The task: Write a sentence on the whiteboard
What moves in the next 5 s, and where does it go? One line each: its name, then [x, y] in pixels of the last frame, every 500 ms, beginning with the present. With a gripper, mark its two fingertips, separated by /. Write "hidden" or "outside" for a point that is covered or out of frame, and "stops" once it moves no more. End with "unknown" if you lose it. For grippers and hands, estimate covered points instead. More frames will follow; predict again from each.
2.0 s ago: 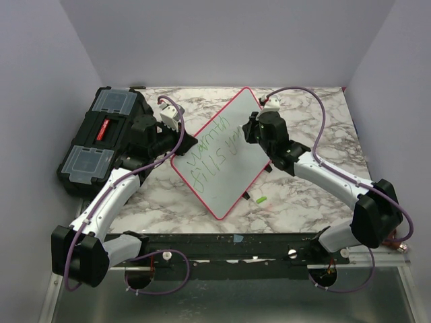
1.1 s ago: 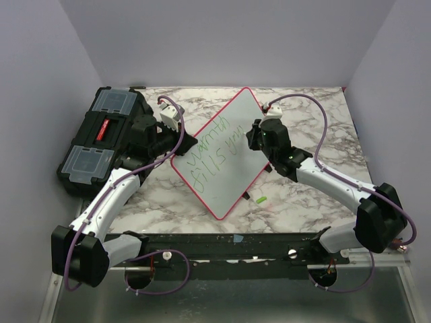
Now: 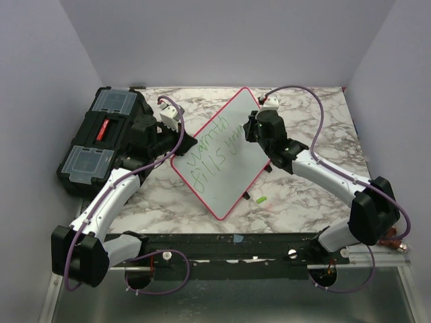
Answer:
white marker with green ink: [251, 129] [258, 113] [266, 116] [256, 139] [249, 161] [246, 173] [244, 175] [241, 177] [239, 185] [237, 189] [235, 190]
robot's right gripper: [245, 126]/[246, 126] [253, 105]/[254, 105] [261, 111]/[262, 111] [247, 137]/[249, 137] [244, 159]/[245, 159] [243, 173]/[244, 173] [240, 174]/[240, 174] [237, 176]/[238, 175] [230, 185]/[231, 184] stops

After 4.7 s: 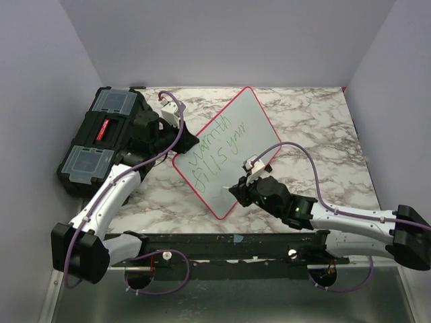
white marker with green ink: [236, 190] [234, 190] [233, 189] [231, 194] [236, 198] [234, 191] [228, 183] [229, 183] [234, 189] [239, 193] [242, 188]
robot's right gripper: [230, 187]/[232, 187] [228, 187]/[229, 186] [225, 187]/[226, 186] [225, 192]/[226, 191] [230, 195]/[232, 195] [229, 188]/[230, 187] [222, 179]/[223, 178] [222, 178]/[223, 177] [229, 186]/[230, 185] [234, 190]/[235, 190] [240, 182]/[242, 181]

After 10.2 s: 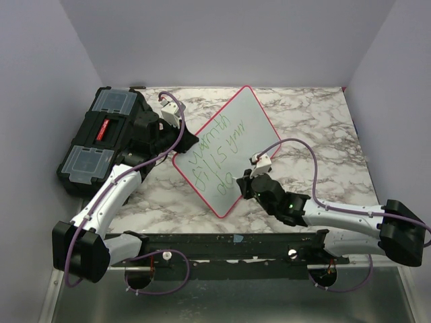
white marker with green ink: [243, 182] [244, 179] [244, 175] [244, 171] [244, 171] [244, 170] [246, 172] [248, 174] [249, 173] [248, 166] [246, 161]
robot's right gripper: [238, 179]/[240, 178] [243, 181]/[244, 180] [243, 158]/[244, 158] [240, 167]/[241, 167] [241, 170]/[242, 169] [240, 168]/[241, 167] [240, 168]/[241, 168] [242, 172]/[244, 172] [244, 171]/[246, 171] [243, 164]/[244, 164] [240, 158]/[242, 158]

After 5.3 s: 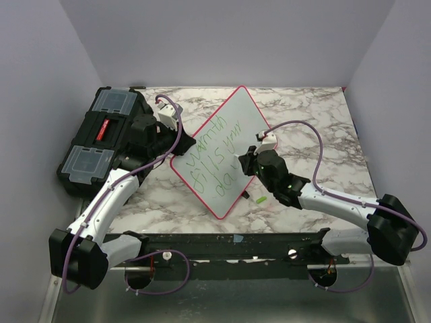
white marker with green ink: [246, 159] [248, 163] [251, 168] [254, 173] [256, 177] [256, 183] [252, 185] [246, 180] [243, 169] [254, 159] [257, 161]
robot's right gripper: [240, 157]/[241, 157] [242, 160]/[243, 160] [245, 166]/[247, 166] [249, 173]/[250, 172] [250, 176]/[252, 176] [250, 181]/[251, 181] [247, 185]/[249, 185] [240, 180]/[241, 180] [236, 169]/[237, 168] [251, 154]/[252, 154] [252, 157]/[253, 157]

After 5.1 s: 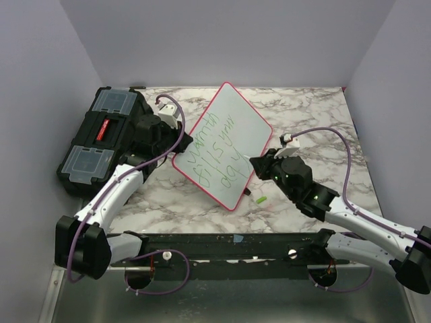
white marker with green ink: [257, 161] [258, 164] [258, 166] [258, 166] [258, 163] [261, 150] [267, 135] [278, 128] [293, 119] [296, 115] [296, 114]
robot's left gripper: [189, 138]/[191, 138] [191, 145]/[193, 145] [190, 146]/[192, 147] [187, 149]/[193, 151] [184, 147]/[196, 151] [199, 148]/[212, 155] [227, 166]/[236, 172] [258, 183]/[264, 190] [267, 192]/[273, 201] [265, 195]/[271, 205] [260, 197]/[265, 206]
robot's right gripper: [252, 158]/[253, 158] [253, 161]/[254, 161] [253, 162]/[254, 162] [253, 163]/[254, 163] [253, 163]/[254, 163] [252, 147]/[253, 147] [264, 128]/[265, 128] [273, 125]/[275, 125] [291, 112]/[293, 113] [294, 109]/[295, 109] [294, 108]/[296, 109]

